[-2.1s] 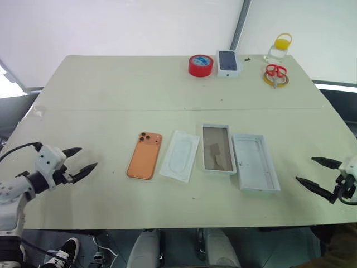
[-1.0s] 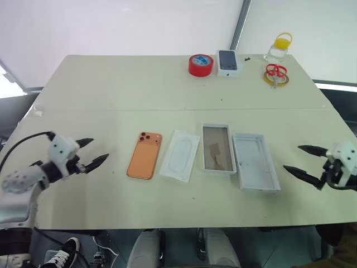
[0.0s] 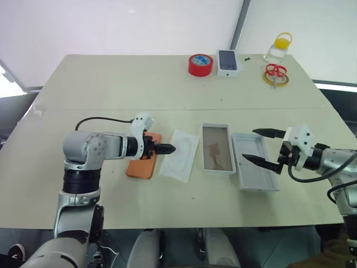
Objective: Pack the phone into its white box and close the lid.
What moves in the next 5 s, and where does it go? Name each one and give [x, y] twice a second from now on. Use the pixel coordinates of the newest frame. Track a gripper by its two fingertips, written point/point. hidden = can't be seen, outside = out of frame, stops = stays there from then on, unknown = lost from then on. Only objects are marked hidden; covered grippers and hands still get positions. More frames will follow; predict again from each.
white insert tray: [180, 156] [180, 156] [184, 158] [184, 149] [184, 138] [184, 131] [192, 137] [198, 143] [199, 146] stops
white box base with brown interior: [218, 149] [218, 149] [219, 150] [213, 149] [205, 148] [199, 147] stops
white box lid with phone picture: [255, 163] [255, 163] [255, 163] [251, 164] [245, 165] [240, 166] stops
left gripper: [176, 149]/[167, 150] [185, 149]/[171, 151] [178, 153]/[173, 154] [177, 144]/[174, 145] [176, 135]/[174, 136] [175, 129]/[173, 130] [183, 135]/[181, 136] [191, 139]/[189, 140] [194, 135]/[190, 137] [171, 128]/[166, 128] [147, 136]/[135, 123]
right gripper: [242, 155]/[252, 131] [240, 159]/[249, 135] [240, 160]/[249, 135] [225, 164]/[232, 145] [208, 168]/[213, 157] [196, 174]/[196, 165] [218, 165]/[221, 152] [236, 157]/[240, 141] [226, 153]/[230, 140] [203, 141]/[205, 139] [192, 151]/[194, 149]

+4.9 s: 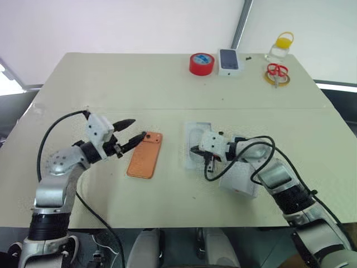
orange phone: [144, 156] [143, 156] [142, 155] [140, 156] [142, 155] [147, 154] [144, 154] [145, 150] [145, 145] [149, 146] [153, 143]
left gripper: [146, 133]/[136, 120] [143, 141]/[132, 129] [138, 147]/[127, 137] [131, 152]/[125, 150] [139, 154]/[131, 156] [151, 153]/[141, 155] [155, 152]/[146, 155] [151, 151]/[148, 153] [151, 147]/[149, 149] [155, 147]/[153, 149] [160, 144]/[157, 146]
right gripper: [190, 150]/[191, 148] [191, 146]/[193, 144] [191, 140]/[192, 138] [168, 152]/[170, 150] [158, 158]/[160, 155] [159, 157]/[161, 154] [158, 157]/[160, 155] [158, 148]/[160, 144] [191, 183]/[190, 159] [195, 175]/[195, 167] [192, 170]/[193, 167]

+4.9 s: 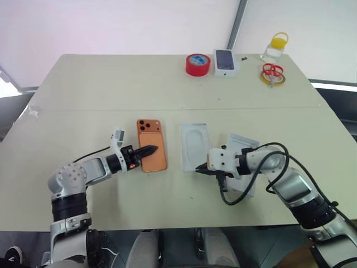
orange phone: [152, 145] [160, 132] [170, 129] [181, 138] [182, 140] [182, 141] [182, 141] [185, 141] [206, 151] [220, 158] [222, 159]
white insert tray: [196, 147] [185, 141] [183, 140] [183, 141] [182, 141] [182, 141] [182, 141] [185, 142] [206, 151] [220, 158] [223, 159]
white box base with brown interior: [196, 148] [185, 142] [183, 141] [183, 142] [182, 142] [182, 142] [182, 142] [185, 143] [206, 152] [220, 159] [223, 160]
white box lid with phone picture: [238, 165] [237, 164] [238, 165] [241, 165] [241, 165] [240, 165] [240, 165] [244, 166] [257, 170] [268, 172] [274, 172]
left gripper: [158, 147]/[156, 149] [166, 135]/[164, 136] [177, 131]/[174, 133] [188, 135]/[184, 137] [193, 138]/[185, 140] [181, 141]/[173, 141] [156, 137]/[150, 135] [167, 139]/[165, 137] [191, 147]/[190, 145] [204, 155]/[202, 154] [195, 152]/[192, 150]
right gripper: [195, 171]/[196, 168] [179, 166]/[180, 162] [191, 165]/[192, 149] [209, 158]/[213, 140] [209, 155]/[214, 138] [203, 155]/[208, 137] [203, 144]/[205, 137] [201, 146]/[202, 143] [221, 158]/[222, 156] [235, 160]/[235, 157] [239, 166]/[240, 164]

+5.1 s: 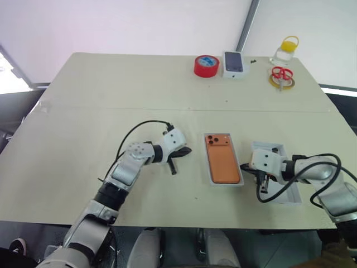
white box lid with phone picture: [276, 173] [291, 173] [291, 173] [291, 173] [291, 173] [283, 169] [253, 134] [209, 123] [187, 152] [193, 150] [193, 151]
left gripper: [192, 150]/[190, 149] [167, 147]/[166, 145] [167, 154]/[161, 135] [168, 159]/[163, 139] [171, 162]/[166, 142] [174, 163]/[168, 142] [174, 157]/[168, 137] [173, 140]/[171, 138] [172, 133]/[171, 131] [171, 135]/[170, 133] [173, 137]/[172, 135]
right gripper: [240, 167]/[241, 165] [257, 170]/[258, 166] [263, 167]/[270, 170] [260, 177]/[279, 166] [260, 180]/[277, 170] [265, 175]/[271, 176] [241, 139]/[244, 141] [197, 127]/[200, 130] [181, 157]/[185, 159] [186, 146]/[189, 148] [186, 147]/[189, 149]

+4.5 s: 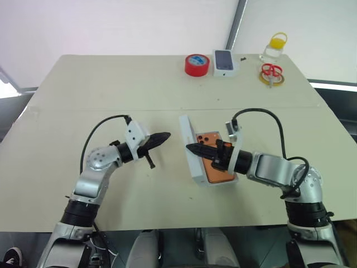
white box lid with phone picture: [193, 150] [193, 151] [193, 152] [197, 153] [209, 154] [210, 153] [209, 153] [215, 153] [220, 156] stops
left gripper: [171, 135]/[170, 133] [173, 137]/[172, 135] [175, 139]/[174, 137] [185, 143]/[183, 141] [198, 143]/[197, 142] [196, 140]/[195, 138] [188, 144]/[186, 143] [195, 148]/[194, 147] [201, 156]/[199, 154] [205, 153]/[204, 151] [211, 145]/[210, 143]
right gripper: [186, 146]/[189, 148] [186, 147]/[189, 149] [185, 148]/[189, 151] [193, 148]/[196, 150] [215, 146]/[219, 148] [238, 135]/[244, 135] [234, 141]/[237, 140] [231, 148]/[234, 147] [236, 151]/[237, 150] [235, 157]/[236, 156] [231, 164]/[233, 163]

